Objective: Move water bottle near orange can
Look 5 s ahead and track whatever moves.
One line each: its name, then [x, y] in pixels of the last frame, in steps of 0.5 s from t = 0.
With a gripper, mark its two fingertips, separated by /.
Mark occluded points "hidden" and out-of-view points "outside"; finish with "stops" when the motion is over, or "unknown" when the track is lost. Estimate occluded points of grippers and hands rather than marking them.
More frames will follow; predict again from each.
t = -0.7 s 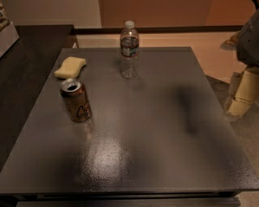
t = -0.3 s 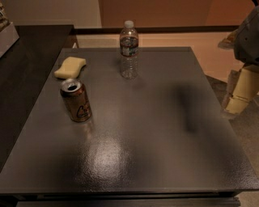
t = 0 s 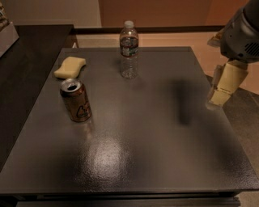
clear plastic water bottle: [129, 52] [129, 52] [129, 52] [129, 52] [129, 52] [129, 52] [129, 52] [127, 52] [126, 52] [126, 51] [125, 58]
robot gripper: [212, 106]/[209, 43] [184, 96]/[190, 41] [161, 84]/[173, 38] [144, 73]/[159, 34] [133, 62]/[148, 30] [127, 57]/[141, 29] [122, 56]/[134, 31] [121, 53]/[130, 34] [120, 51]/[127, 37] [120, 50]/[126, 35] [118, 58]/[125, 42]

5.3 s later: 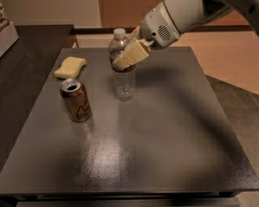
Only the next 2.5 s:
clear plastic water bottle: [122, 65] [116, 75] [109, 80] [102, 84] [99, 88] [99, 90]
robot gripper: [116, 65]/[123, 48] [109, 75]/[116, 57] [102, 80]/[109, 62] [95, 84]/[104, 65] [91, 89]/[100, 70] [91, 92]/[99, 73]

